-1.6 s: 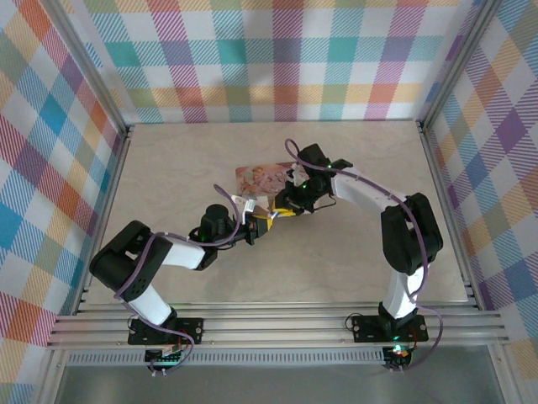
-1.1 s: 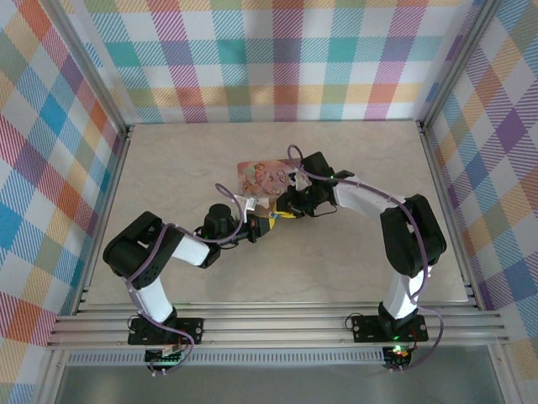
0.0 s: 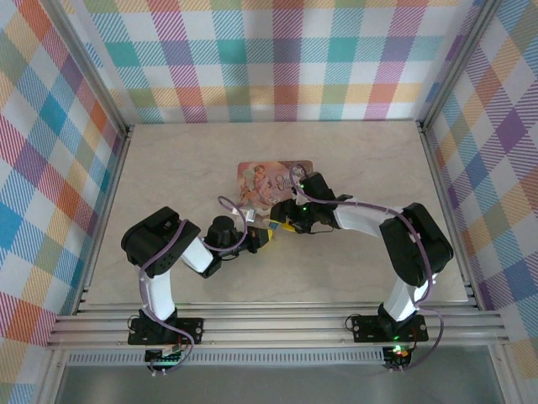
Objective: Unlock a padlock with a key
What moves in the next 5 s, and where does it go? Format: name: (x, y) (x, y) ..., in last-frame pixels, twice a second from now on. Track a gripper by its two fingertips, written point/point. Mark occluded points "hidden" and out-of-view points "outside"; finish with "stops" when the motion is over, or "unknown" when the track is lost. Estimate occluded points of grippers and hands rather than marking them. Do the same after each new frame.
small blue padlock: (273, 225) (275, 226) (277, 226) (279, 229) (280, 231) stops
robot's left gripper: (272, 231)/(272, 231) (273, 232)/(273, 232) (274, 233)/(275, 234) (276, 236)/(276, 236) (277, 236)/(277, 236) (277, 236)/(277, 236) stops
robot's right gripper: (271, 218)/(282, 223) (268, 217)/(281, 224) (267, 216)/(281, 223) (268, 217)/(282, 225) (274, 221)/(289, 231) (278, 226)/(290, 234) (278, 229)/(289, 236) (280, 227)/(291, 234) (281, 227)/(290, 233) (281, 228)/(286, 231) (282, 229)/(285, 230)

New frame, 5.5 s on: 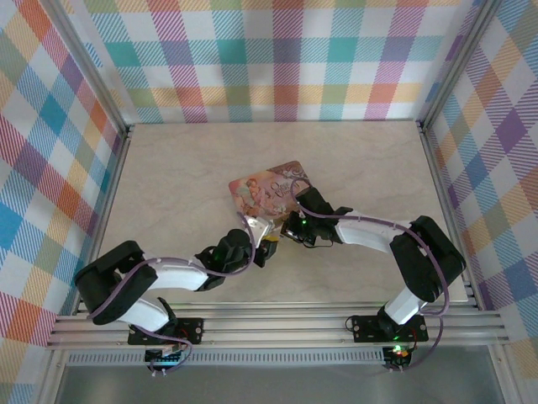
small blue padlock: (284, 231) (288, 231) (289, 228) (289, 225) (288, 222) (288, 219) (290, 217) (291, 216) (294, 213) (304, 216) (307, 225)
small metal key: (280, 237) (282, 238) (283, 235) (283, 231) (283, 228) (282, 225) (285, 223) (286, 221) (288, 218) (299, 221) (302, 231)
robot's left gripper: (270, 233)/(277, 238) (253, 234)/(261, 239) (245, 236)/(254, 241) (244, 237)/(252, 241) (242, 237)/(251, 241) (241, 237)/(249, 242) (238, 237)/(247, 241) (234, 236)/(244, 240) (229, 235)/(241, 241) (208, 223)/(239, 229) (201, 228)/(232, 231)
robot's right gripper: (284, 229)/(286, 230) (289, 229)/(290, 229) (290, 226)/(290, 226) (288, 220)/(288, 220) (288, 217)/(289, 217) (292, 217)/(292, 217) (295, 216)/(295, 216) (296, 214)/(296, 214) (298, 211)/(299, 212) (308, 214)/(308, 215) (312, 221)/(312, 221)

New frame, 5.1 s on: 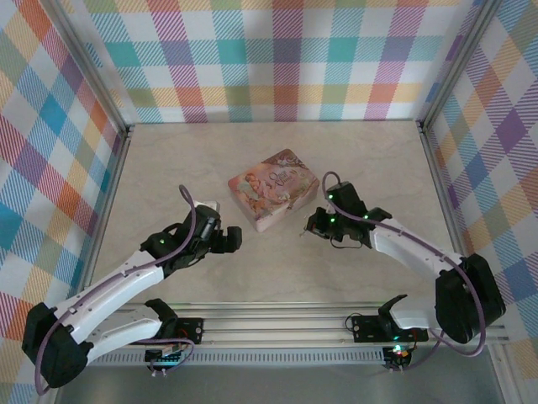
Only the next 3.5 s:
small blue padlock: (308, 227) (271, 263) stops
small metal key: (303, 233) (267, 271) stops
robot's left gripper: (204, 230)/(234, 233) (209, 244)/(237, 245) (207, 251)/(235, 251) (189, 215)/(220, 218) (174, 184)/(208, 192) (161, 196)/(193, 196) (164, 203)/(194, 202) (174, 196)/(203, 197)
robot's right gripper: (309, 225)/(309, 225) (271, 259)/(271, 259) (268, 256)/(275, 255) (284, 230)/(307, 222) (342, 205)/(376, 199) (373, 203)/(403, 209) (369, 198)/(398, 203) (365, 186)/(394, 190)

